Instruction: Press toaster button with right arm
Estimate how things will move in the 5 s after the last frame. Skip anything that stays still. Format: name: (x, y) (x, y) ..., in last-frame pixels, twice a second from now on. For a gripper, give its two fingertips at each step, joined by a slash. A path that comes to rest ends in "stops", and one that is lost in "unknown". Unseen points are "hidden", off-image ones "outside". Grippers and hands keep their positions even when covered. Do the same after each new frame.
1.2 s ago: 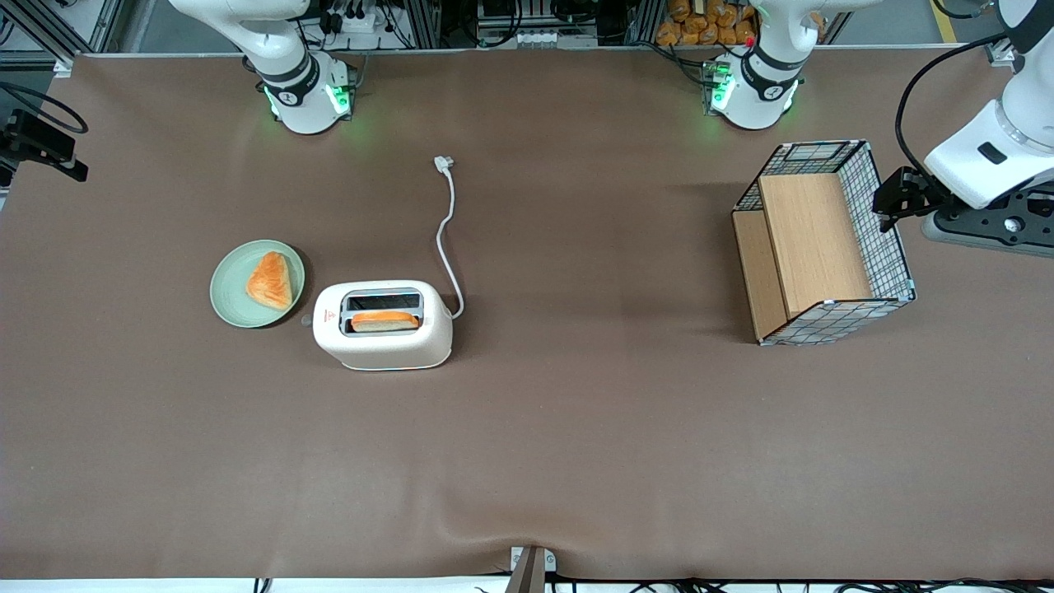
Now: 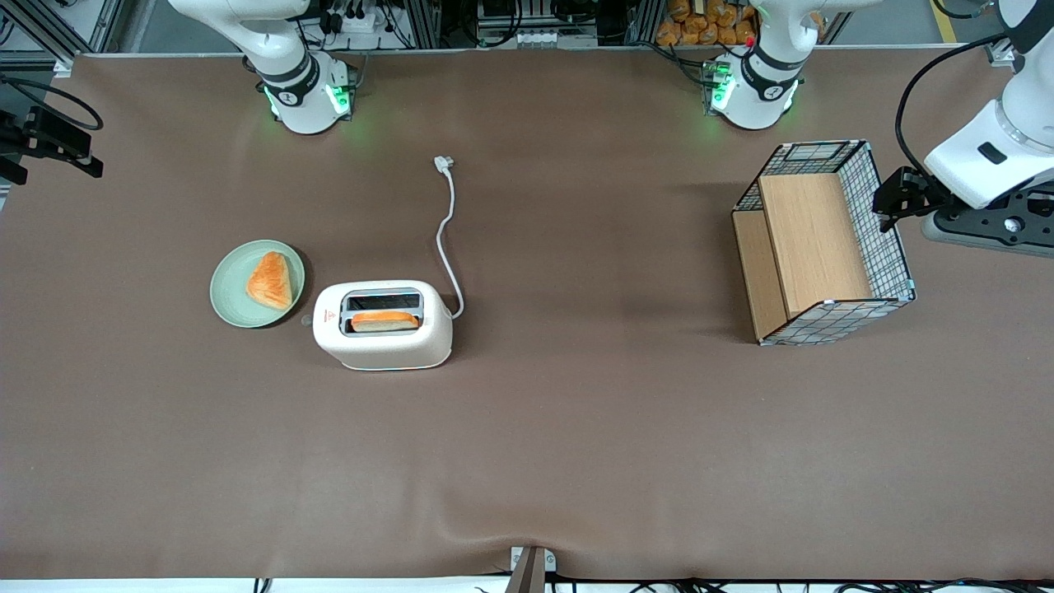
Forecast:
gripper: (31, 180)/(101, 172) (33, 180)/(102, 172) (61, 201)/(126, 193) (144, 232)/(165, 228) (194, 265)/(194, 265) (234, 285)/(234, 285) (266, 299)/(266, 299) (290, 311)/(290, 311) (296, 313)/(296, 313) stops

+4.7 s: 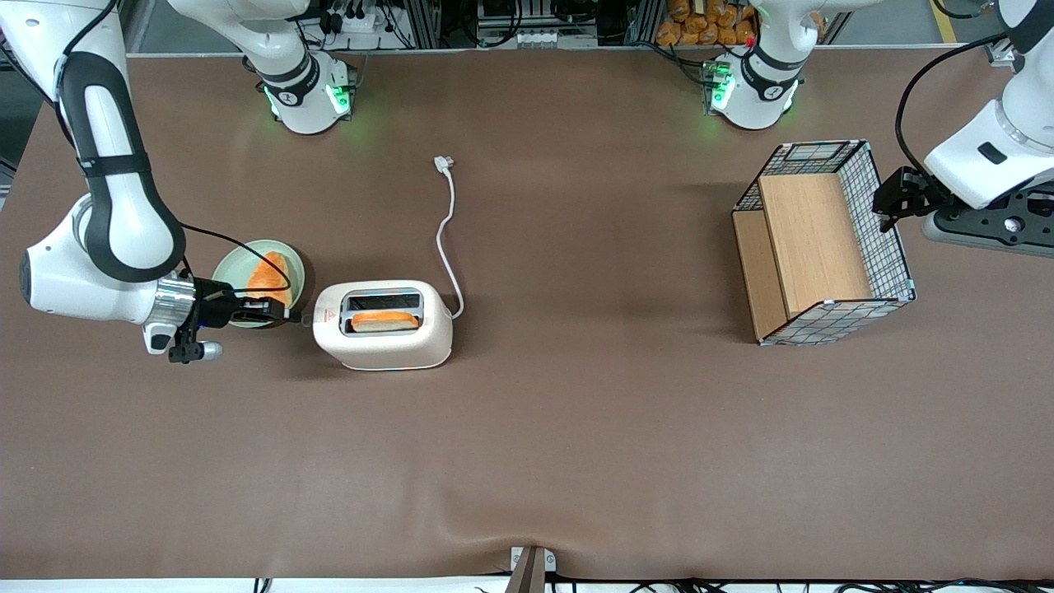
gripper: (300, 316)/(301, 316) (304, 317)/(304, 317) (309, 318)/(309, 318) (312, 321)/(312, 320) (316, 323)/(316, 323) (317, 325)/(317, 325) (316, 326)/(317, 325) (274, 317)/(281, 315) (204, 298)/(222, 294) (106, 252)/(167, 240) (87, 231)/(151, 223)

